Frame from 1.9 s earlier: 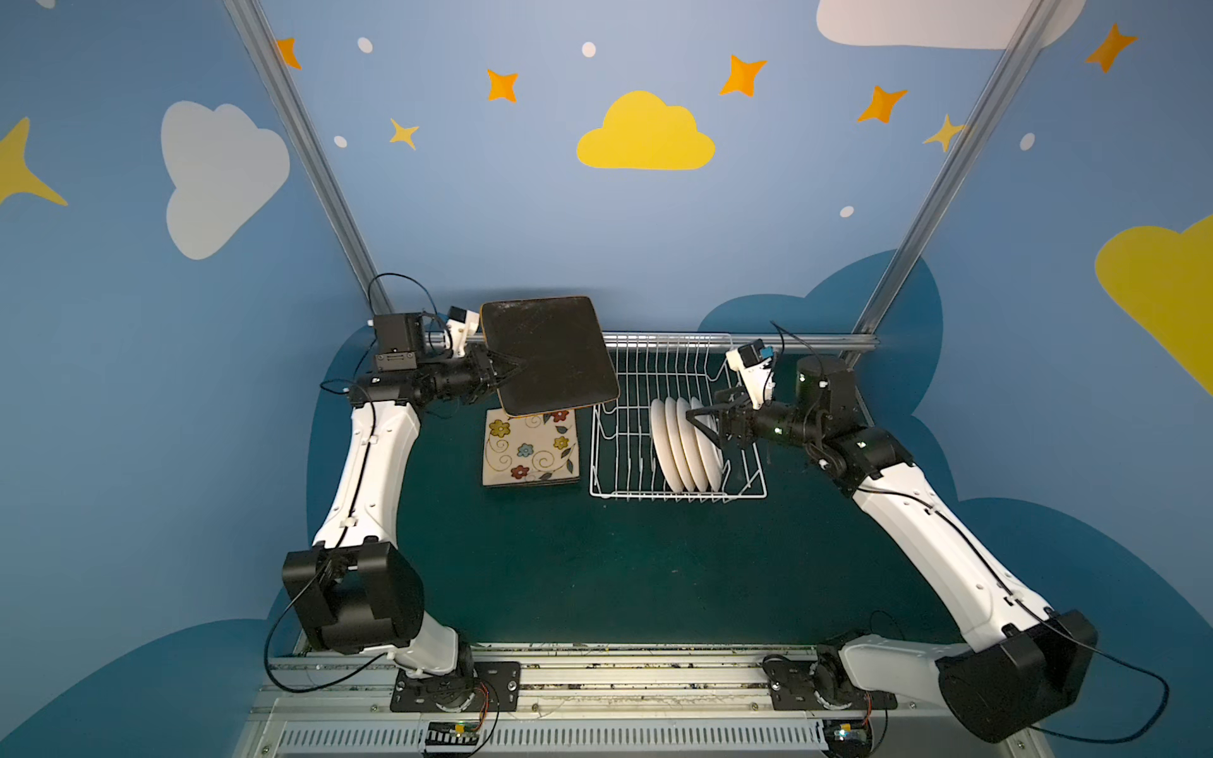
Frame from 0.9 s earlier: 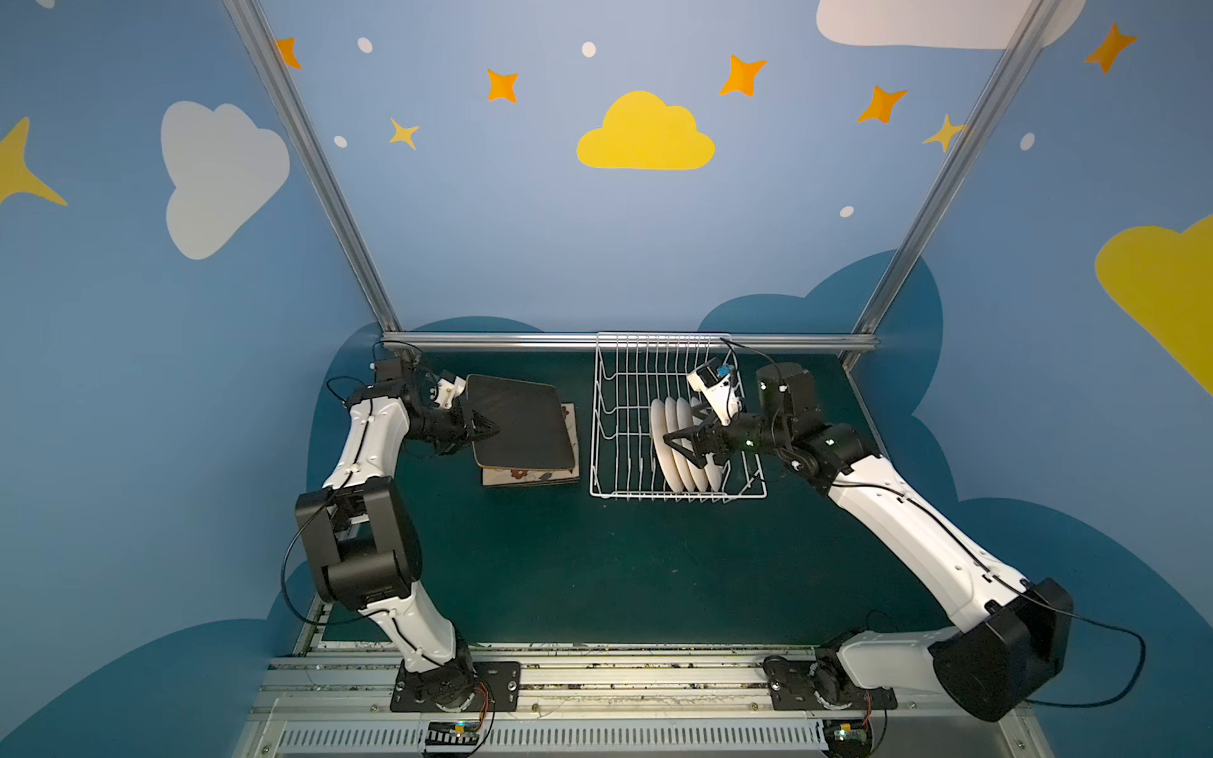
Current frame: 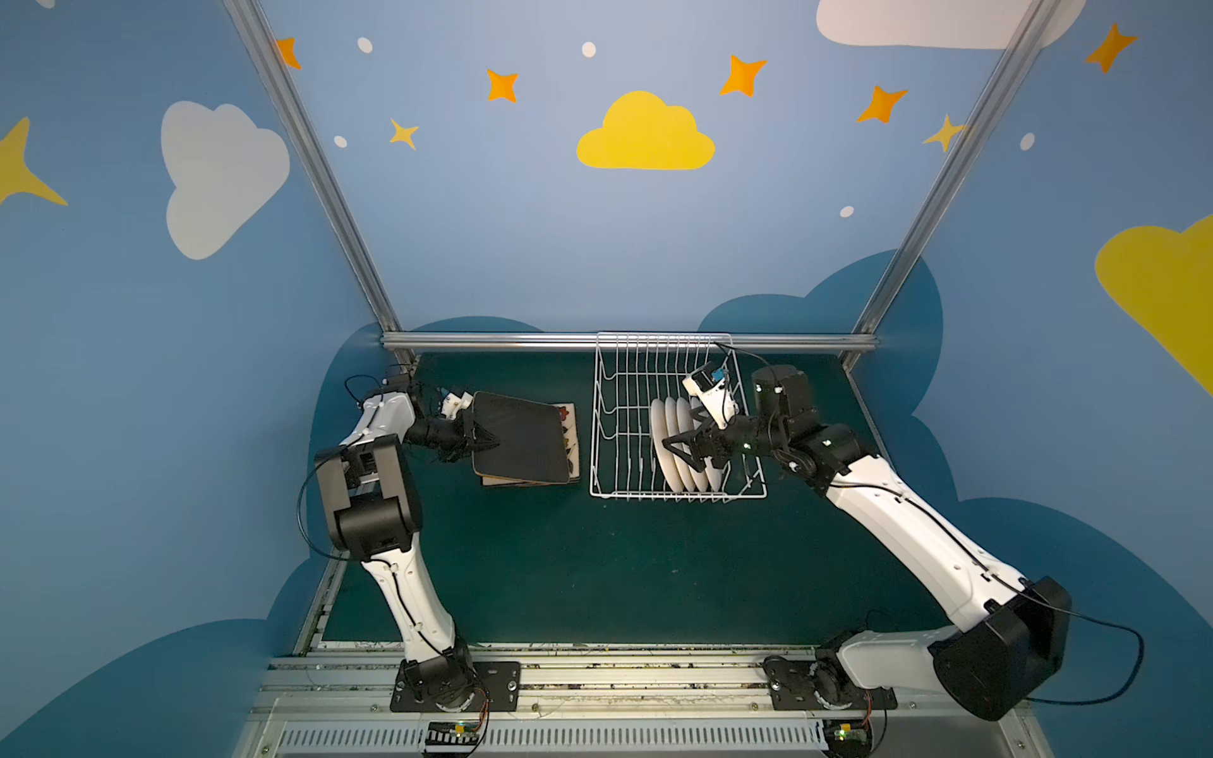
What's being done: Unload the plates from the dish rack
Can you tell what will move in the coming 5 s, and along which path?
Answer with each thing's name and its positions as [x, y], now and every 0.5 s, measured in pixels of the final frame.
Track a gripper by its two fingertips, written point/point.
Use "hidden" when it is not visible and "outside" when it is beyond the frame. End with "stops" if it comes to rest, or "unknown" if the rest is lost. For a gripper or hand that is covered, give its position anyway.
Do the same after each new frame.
left gripper: [500, 442]/[500, 447] [499, 439]/[499, 445] [498, 437]/[498, 443] [498, 434]/[497, 440] [501, 428]/[498, 436] [502, 423]/[497, 434] [497, 425]/[489, 439] [487, 407]/[480, 419] [511, 388]/[504, 401] [557, 382]/[552, 397] [629, 400]/[624, 413]
right gripper: [661, 442]/[694, 466] [660, 443]/[693, 467] [659, 443]/[691, 468] [657, 443]/[689, 468] [655, 443]/[689, 468] [654, 443]/[688, 468] [653, 442]/[687, 467] [653, 435]/[684, 460] [663, 418]/[687, 447] [679, 398]/[696, 430] [705, 404]/[716, 436]

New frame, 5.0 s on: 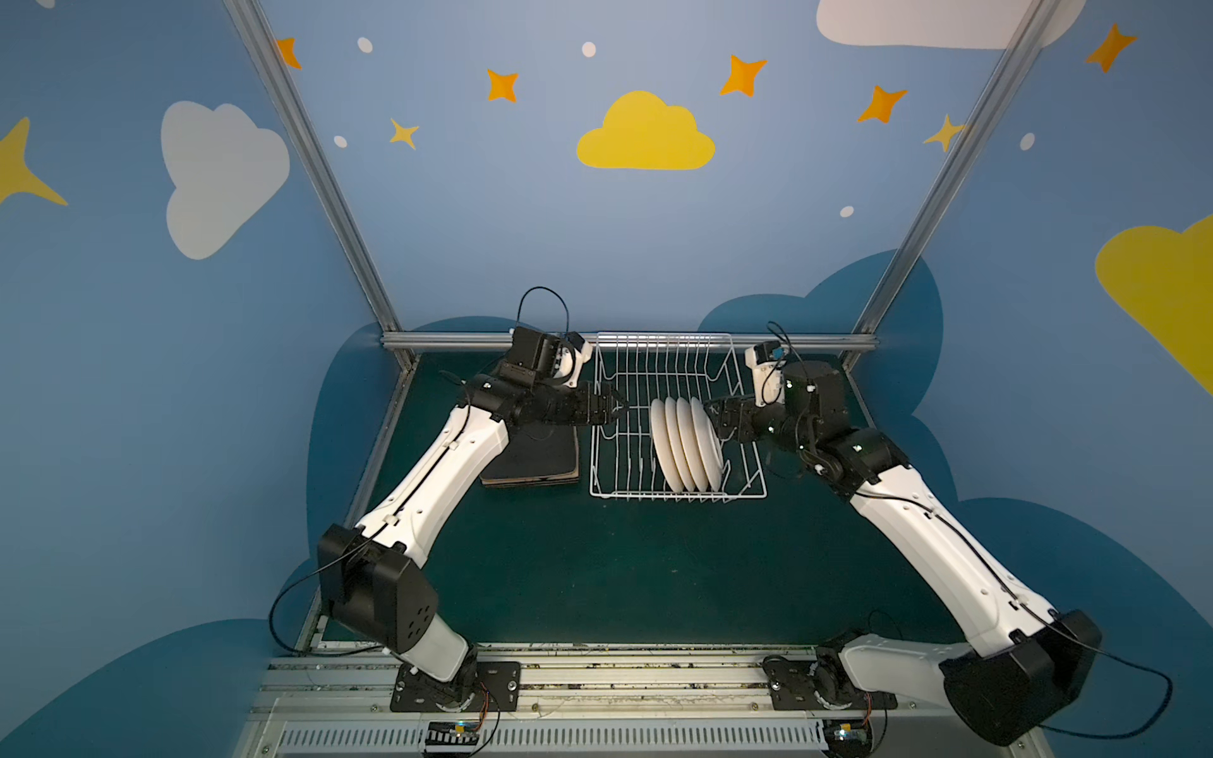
white round plate with orange sunburst: [665, 445] [665, 445] [665, 445] [665, 445] [665, 445] [666, 445] [669, 442] [666, 437] [663, 432] [656, 419] [643, 395]
left gripper: [629, 400]/[624, 413] [656, 413]/[652, 424] [659, 420]/[656, 430] [664, 424]/[660, 434] [668, 423]/[662, 432] [670, 424]/[664, 432] [672, 427]/[667, 431] [670, 419]/[664, 423] [667, 412]/[661, 416] [660, 400]/[654, 404] [646, 382]/[641, 386]
right gripper: [705, 404]/[716, 436] [722, 421]/[734, 451] [722, 428]/[732, 458] [722, 432]/[732, 463] [723, 434]/[732, 464] [726, 436]/[735, 465] [726, 436]/[735, 466] [726, 436]/[735, 466] [726, 436]/[735, 466] [725, 432]/[735, 462] [723, 424]/[733, 453]

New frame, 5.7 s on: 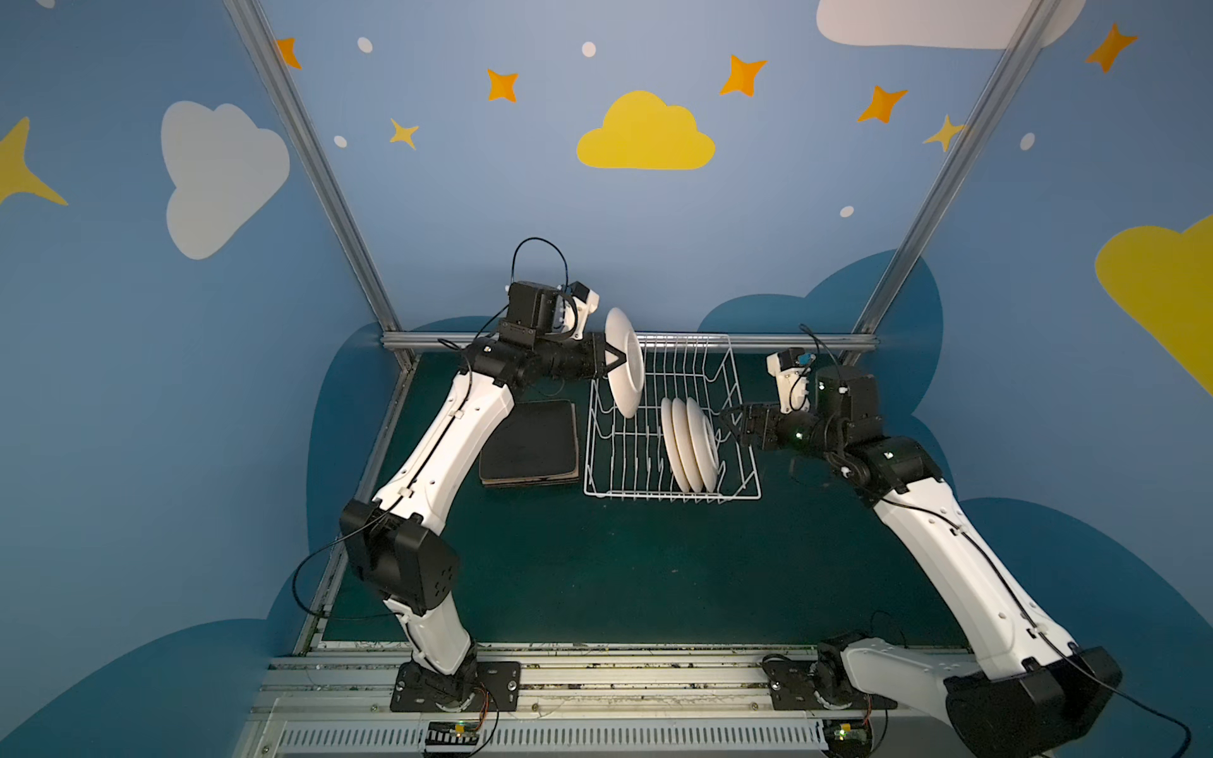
white round plate with orange sunburst: [624, 362] [619, 358] [633, 368] [646, 380] [655, 390] [660, 390] [669, 380] [676, 374] [677, 379] stops
left gripper: [627, 356]/[622, 360] [620, 369]/[615, 371] [624, 387]/[622, 391] [630, 404]/[630, 410] [640, 415]/[640, 421] [645, 415]/[645, 421] [645, 406]/[646, 421] [630, 379]/[629, 401] [644, 366]/[638, 382] [649, 372]/[646, 381] [640, 383]/[640, 388]
right gripper: [720, 411]/[730, 440] [714, 394]/[724, 422] [710, 383]/[720, 409] [704, 376]/[713, 399] [690, 386]/[699, 402] [691, 393]/[696, 402] [699, 387]/[702, 393] [707, 382]/[709, 388] [708, 386]/[710, 392] stops

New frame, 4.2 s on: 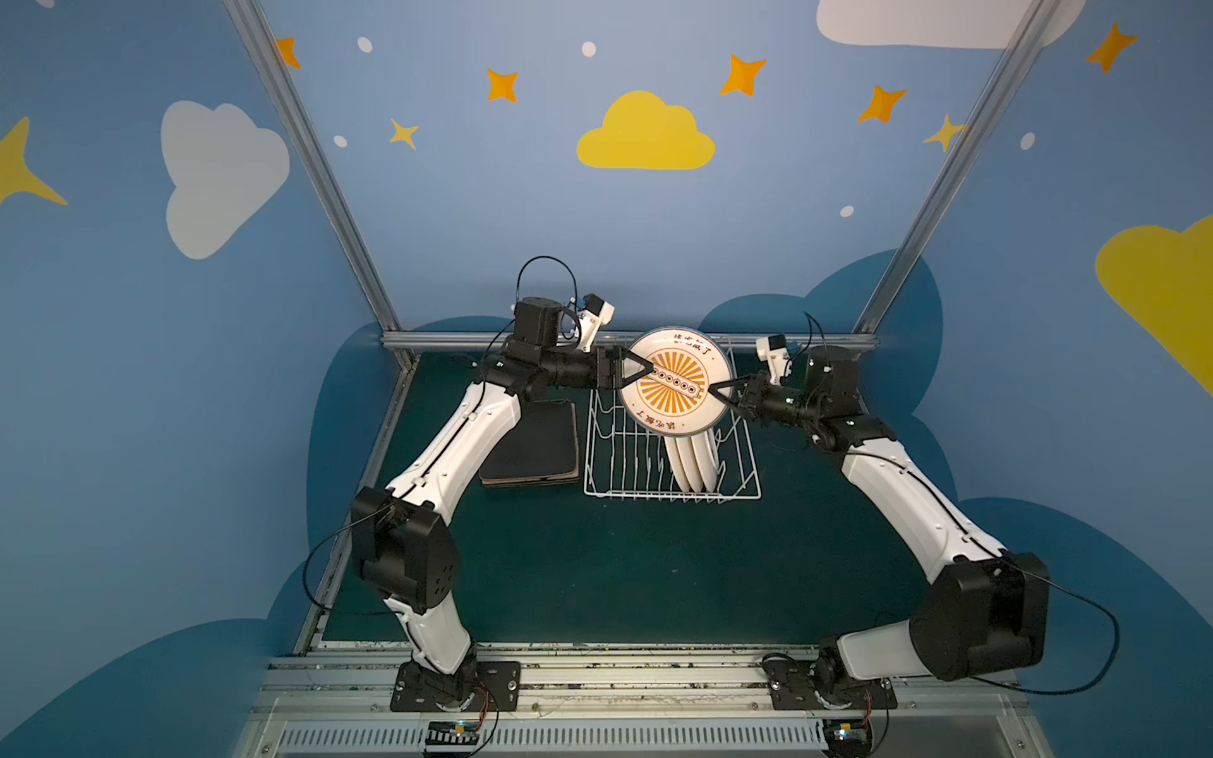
white round plate with orange sunburst: [677, 381] [675, 382] [670, 390] [658, 425] [634, 497] [616, 553] [620, 565] stops
left gripper: [656, 366]/[650, 377] [645, 377]/[644, 383] [637, 387]/[637, 392] [624, 420]/[623, 425] [600, 488]/[599, 493] [583, 543]/[581, 548] [589, 557]/[588, 563] [596, 558]/[594, 563] [609, 548]/[601, 557] [603, 525]/[595, 537] [594, 489]/[589, 504]
right gripper: [707, 387]/[709, 392] [707, 387]/[709, 394] [705, 392]/[710, 403] [707, 414]/[717, 428] [716, 458]/[732, 476] [720, 499]/[742, 518] [715, 509]/[741, 528] [718, 510]/[744, 529] [718, 505]/[745, 526] [717, 497]/[743, 518] [716, 485]/[740, 507]

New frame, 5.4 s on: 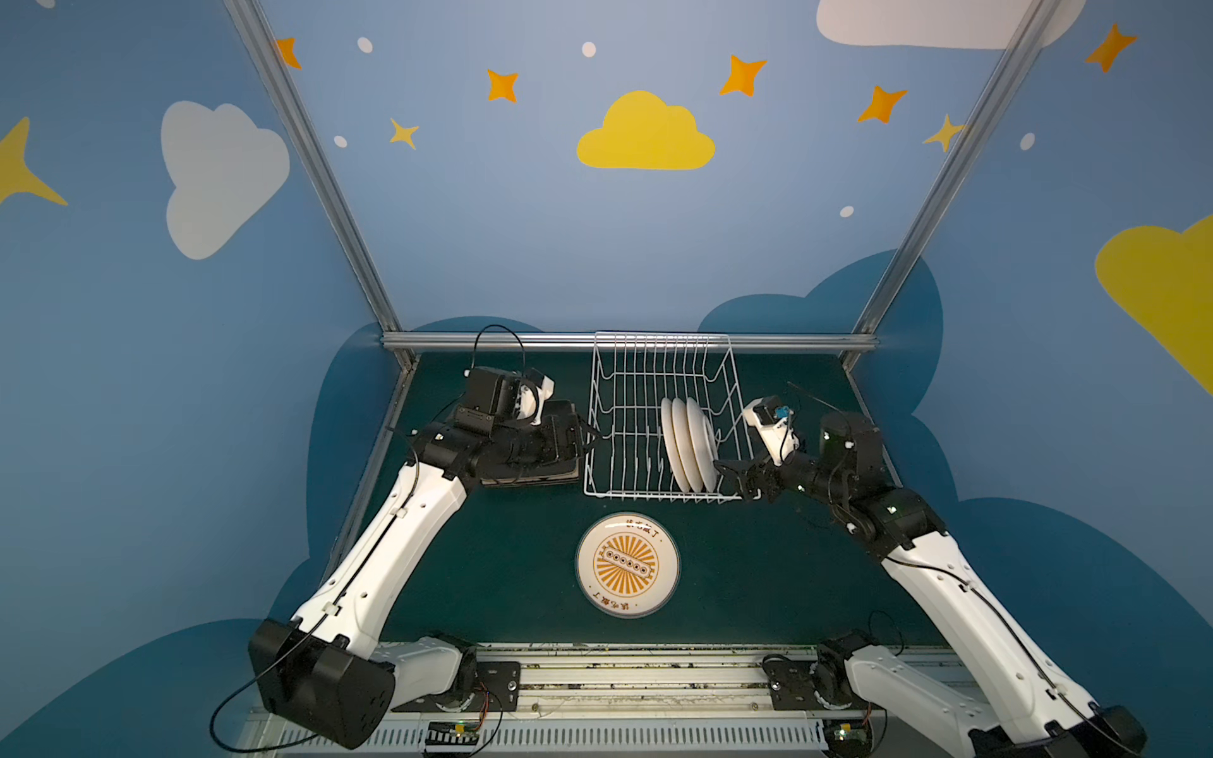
white round plate with orange sunburst: [675, 445] [675, 445] [675, 445] [675, 445] [675, 445] [676, 445] [679, 443] [680, 441] [678, 436] [676, 428] [663, 417]
left gripper: [599, 428]/[593, 445] [624, 409]/[618, 424] [650, 410]/[644, 423] [672, 412]/[666, 423] [674, 416]/[668, 424] [676, 417]/[670, 424] [680, 416]/[674, 421] [682, 414]/[676, 418] [679, 411]/[674, 414] [676, 404]/[670, 408] [666, 394]/[660, 398]
right gripper: [713, 462]/[734, 487] [709, 451]/[728, 478] [713, 448]/[730, 475] [716, 445]/[732, 474] [716, 443]/[732, 474] [717, 443]/[732, 474] [719, 443]/[733, 473] stops

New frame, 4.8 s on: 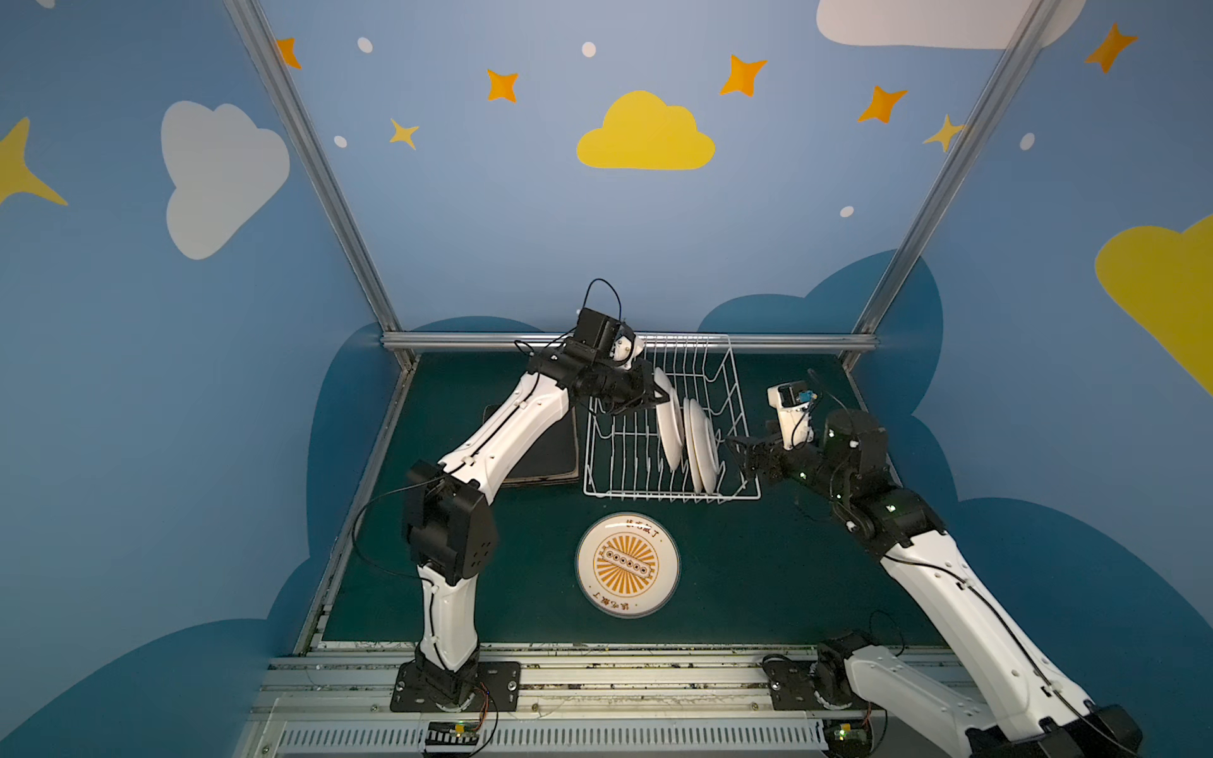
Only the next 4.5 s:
white round plate with orange sunburst: [669, 419] [654, 413] [648, 377] [644, 360] [633, 361] [632, 377] [645, 387] [651, 393] [655, 398] [658, 402]
left gripper: [671, 396]/[665, 400] [658, 390]/[652, 394] [652, 368]/[646, 371] [643, 376]/[637, 375] [626, 389]/[622, 387] [620, 401]/[618, 402] [632, 413]/[631, 416] [640, 419]/[640, 423] [645, 424]/[645, 428] [650, 428]/[650, 432]
right gripper: [726, 440]/[739, 468] [724, 434]/[737, 462] [722, 419]/[732, 447] [719, 408]/[729, 436] [714, 395]/[724, 424] [710, 382]/[721, 409] [695, 384]/[707, 404] [696, 386]/[707, 405] [702, 387]/[712, 408] [707, 388]/[716, 409]

